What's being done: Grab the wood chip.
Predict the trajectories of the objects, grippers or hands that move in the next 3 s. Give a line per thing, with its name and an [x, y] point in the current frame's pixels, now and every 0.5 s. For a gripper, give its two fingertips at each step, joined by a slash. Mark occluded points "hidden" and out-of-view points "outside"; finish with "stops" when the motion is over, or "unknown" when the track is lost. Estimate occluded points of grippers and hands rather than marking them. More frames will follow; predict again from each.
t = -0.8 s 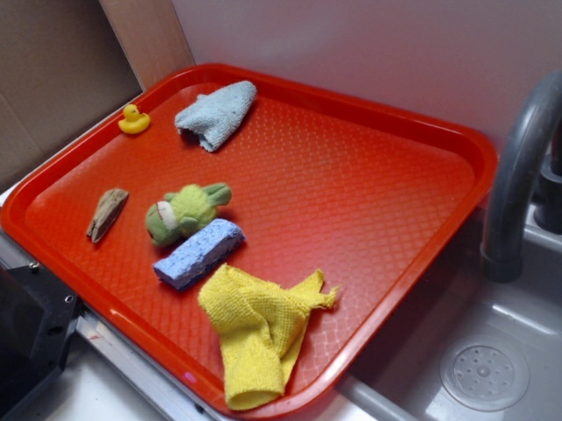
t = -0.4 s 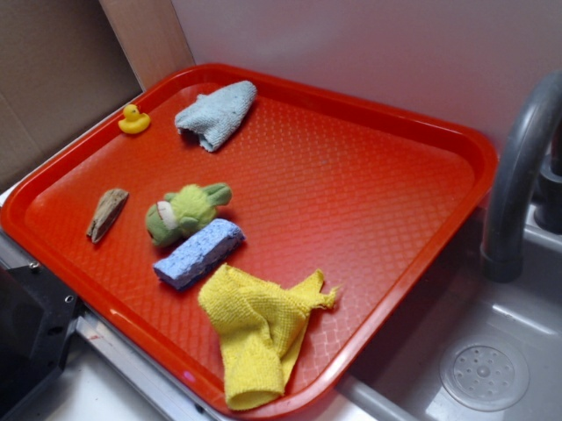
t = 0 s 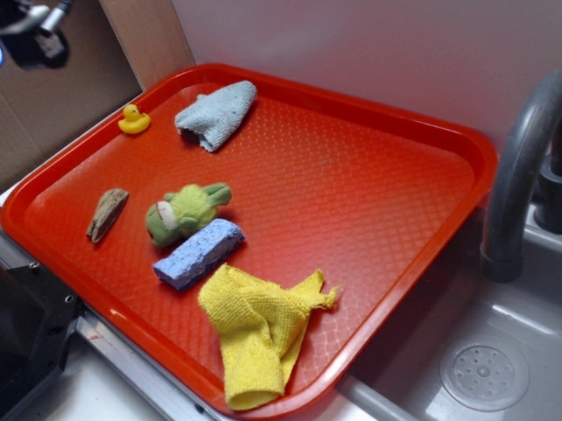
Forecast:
brown wood chip: [107, 214] [107, 214] [107, 214] [106, 214] [104, 215] [96, 161] [85, 18]
robot's right gripper: outside/[54, 53] [50, 143]/[106, 138] [84, 206]/[136, 207] [96, 211]/[126, 212] [97, 210]/[125, 212] [89, 163]/[117, 167] [91, 14]/[117, 11]

